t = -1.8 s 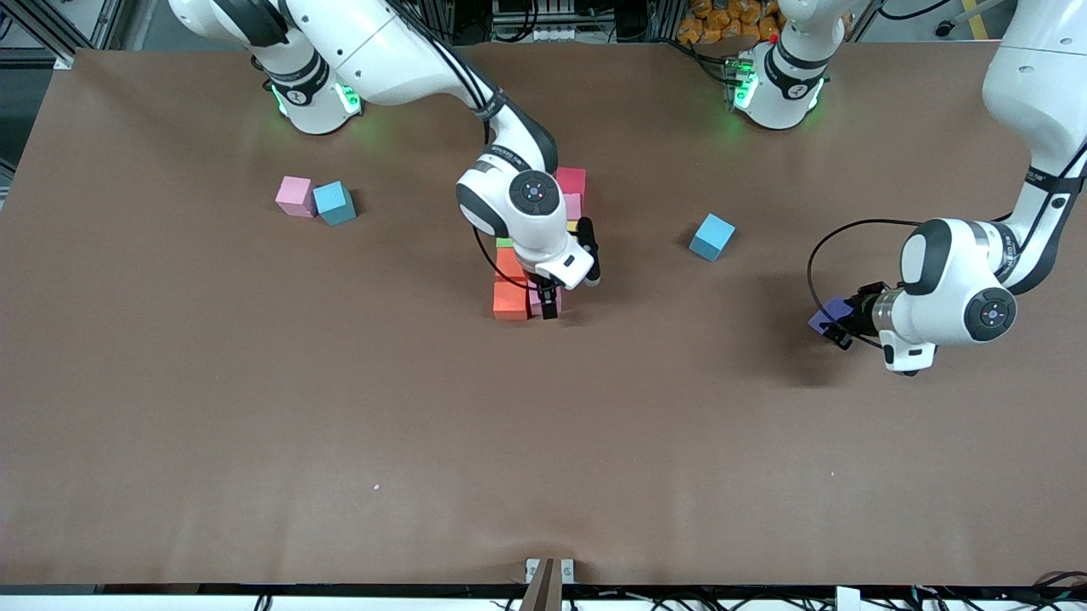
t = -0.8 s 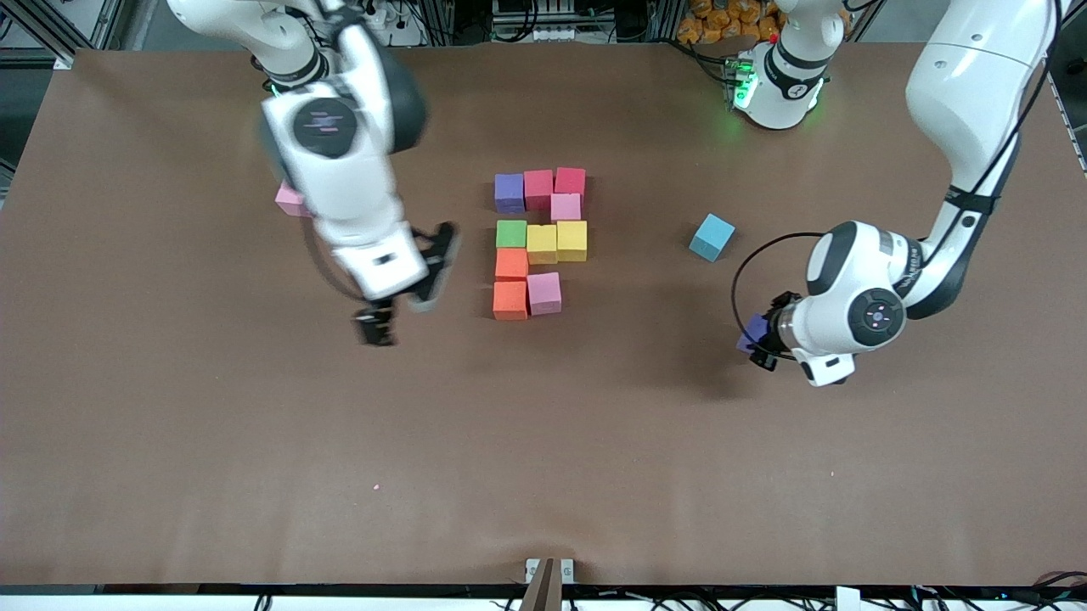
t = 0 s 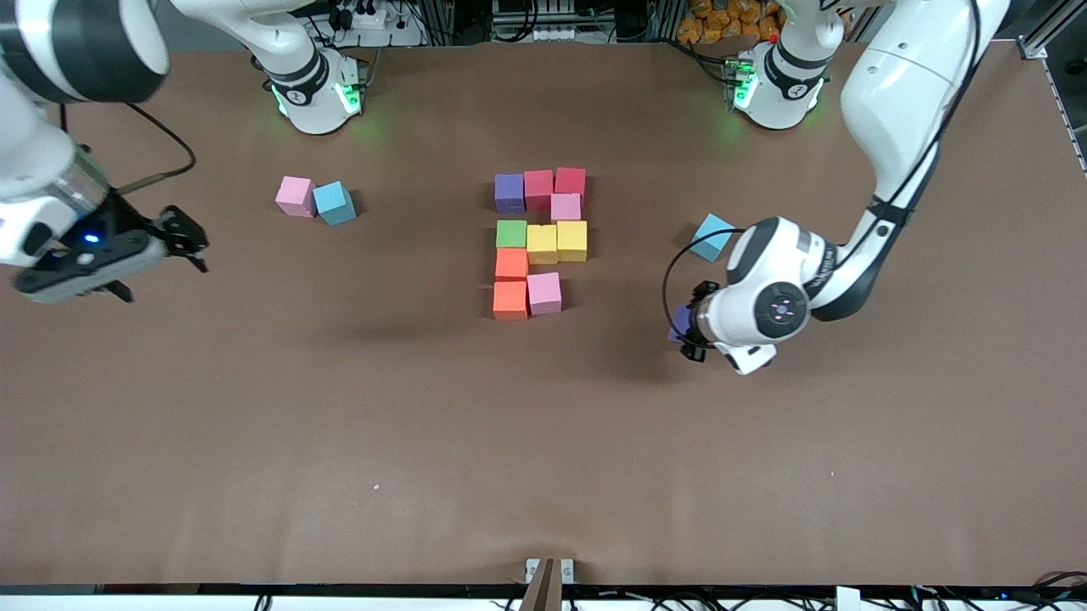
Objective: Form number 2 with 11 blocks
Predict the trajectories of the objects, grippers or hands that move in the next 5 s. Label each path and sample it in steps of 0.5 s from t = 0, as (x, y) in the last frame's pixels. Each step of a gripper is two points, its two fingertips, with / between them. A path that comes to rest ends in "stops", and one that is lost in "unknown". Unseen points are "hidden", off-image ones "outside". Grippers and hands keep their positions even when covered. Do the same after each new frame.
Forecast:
purple block: (684, 324) (645, 317) (624, 314) (614, 310) (603, 308) (598, 306) (595, 302) (589, 295) (581, 292) stops
robot's left gripper: (682, 338)/(687, 311) (640, 330)/(642, 304) (621, 327)/(620, 301) (614, 322)/(610, 297) (604, 324)/(599, 299) (597, 318)/(591, 293) (596, 316)/(591, 292) (589, 306)/(584, 282) (579, 303)/(576, 278) stops
robot's right gripper: (131, 295)/(199, 268) (85, 250)/(153, 238) (86, 242)/(150, 231) (88, 240)/(151, 234) (56, 235)/(121, 230) (58, 234)/(125, 229) (46, 233)/(116, 228) (65, 243)/(135, 236) (73, 246)/(142, 238) (62, 247)/(133, 240) (54, 246)/(127, 239)

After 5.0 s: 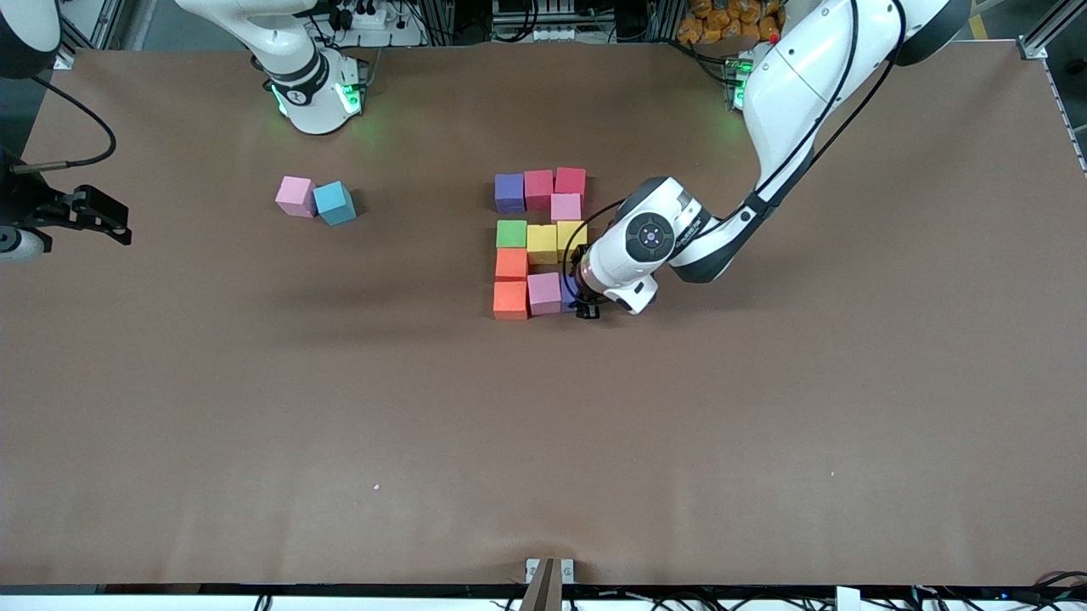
robot's left gripper: (573, 305)/(570, 280) (572, 310)/(569, 285) (571, 312)/(568, 287) (573, 319)/(568, 279) (573, 322)/(568, 280) (572, 324)/(567, 280) (572, 329)/(567, 284) (612, 346)/(607, 297) (660, 364)/(655, 311) (712, 368)/(715, 314) (774, 349)/(801, 300)
robot's right gripper: (54, 246)/(127, 239) (50, 246)/(122, 241) (49, 246)/(121, 241) (55, 247)/(124, 241) (45, 246)/(115, 241) (31, 242)/(103, 237) (24, 243)/(98, 238) (22, 248)/(96, 244) (29, 256)/(102, 252) stops

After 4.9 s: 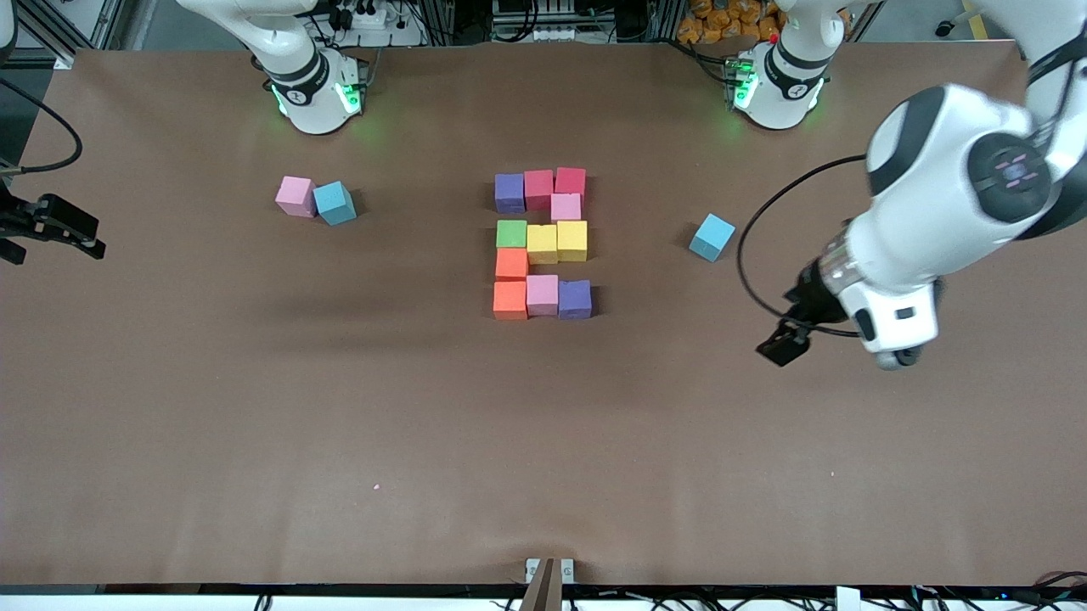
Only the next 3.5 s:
robot's left gripper: (764, 352)/(789, 302) (800, 340)/(839, 299) (831, 319)/(885, 294) (903, 272)/(976, 262) (927, 246)/(1003, 239) (936, 238)/(1012, 230) (927, 241)/(1002, 234) (922, 222)/(995, 216)
robot's right gripper: (27, 258)/(101, 253) (27, 258)/(101, 253) (27, 258)/(100, 254) (30, 260)/(103, 256) (48, 271)/(119, 265) stops

